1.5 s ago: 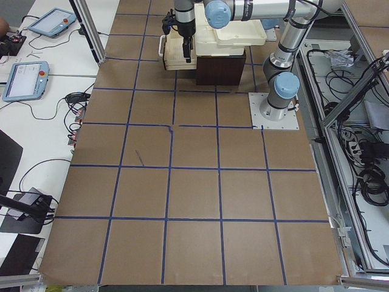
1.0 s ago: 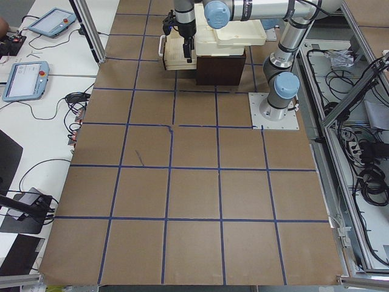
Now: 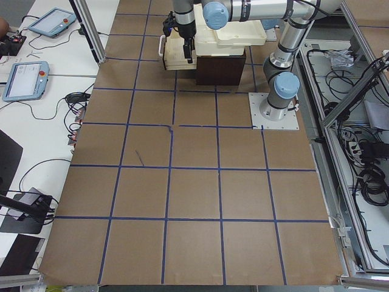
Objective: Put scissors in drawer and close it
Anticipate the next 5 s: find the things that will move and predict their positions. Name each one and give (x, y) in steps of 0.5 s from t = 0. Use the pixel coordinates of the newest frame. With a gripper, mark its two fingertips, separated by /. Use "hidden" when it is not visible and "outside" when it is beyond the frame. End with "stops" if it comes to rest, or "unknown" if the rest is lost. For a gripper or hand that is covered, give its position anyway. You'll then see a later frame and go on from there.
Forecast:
robot's left gripper: (191, 63)/(193, 51) (191, 63)/(193, 50) (190, 62)/(192, 49) (187, 61)/(188, 48) (183, 56)/(184, 42) (184, 55)/(185, 42) stops
robot's right gripper: outside outside outside outside outside (191, 2)/outside (191, 7)/(181, 5) (191, 8)/(182, 6) (187, 7)/(183, 6) outside (174, 1)/outside

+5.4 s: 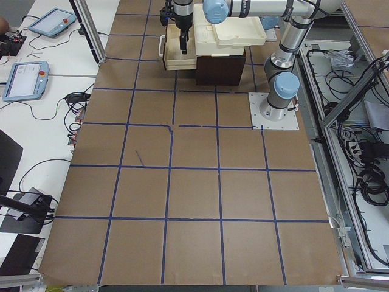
orange-handled scissors: hidden (174, 27) (174, 32) (175, 39) (176, 45) (176, 47) (176, 50) stops
robot's left gripper: (184, 54)/(186, 41) (184, 55)/(186, 41) (184, 55)/(186, 42) (184, 55)/(186, 42) (186, 56)/(187, 43) (186, 58)/(187, 45) (186, 60)/(187, 46) (186, 61)/(187, 47) (175, 61)/(176, 47) (155, 59)/(157, 45) (149, 65)/(151, 51)
robot's right gripper: (174, 10)/(170, 8) (177, 22)/(173, 20) (178, 32)/(174, 30) (179, 37)/(175, 36) (182, 42)/(177, 41) (183, 45)/(178, 44) (182, 47)/(177, 46) (185, 47)/(174, 46) (178, 28)/(164, 23) outside outside

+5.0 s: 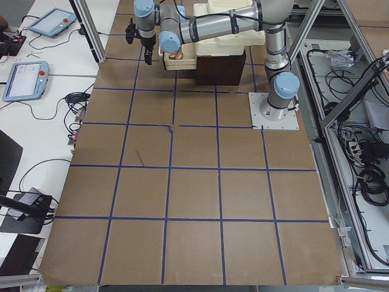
orange-handled scissors: (177, 52) (177, 52) (177, 52) (178, 52) (182, 52) (188, 52) (192, 52) (195, 52) (198, 52) hidden hidden
wooden drawer with white handle: (180, 47) (180, 47) (180, 47) (181, 47) (185, 47) (191, 47) (195, 47) (198, 47) (202, 47) (206, 47) (208, 47)
robot's left gripper: (150, 64)/(151, 50) (150, 69)/(151, 56) (155, 72)/(156, 58) (162, 74)/(162, 60) (170, 71)/(170, 58) (176, 70)/(175, 56) (180, 71)/(179, 57) (185, 71)/(183, 58) (190, 70)/(187, 57) (193, 69)/(190, 57) (196, 69)/(193, 56)

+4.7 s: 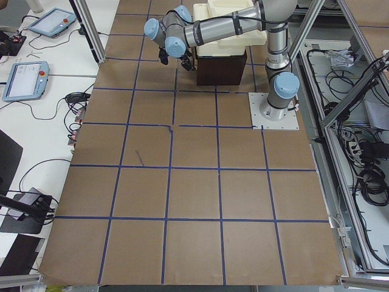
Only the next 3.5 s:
robot's left gripper: (195, 69)/(191, 56) (197, 69)/(194, 56) (194, 69)/(191, 56) (179, 65)/(178, 53) (181, 55)/(181, 43) (183, 56)/(183, 44) stops

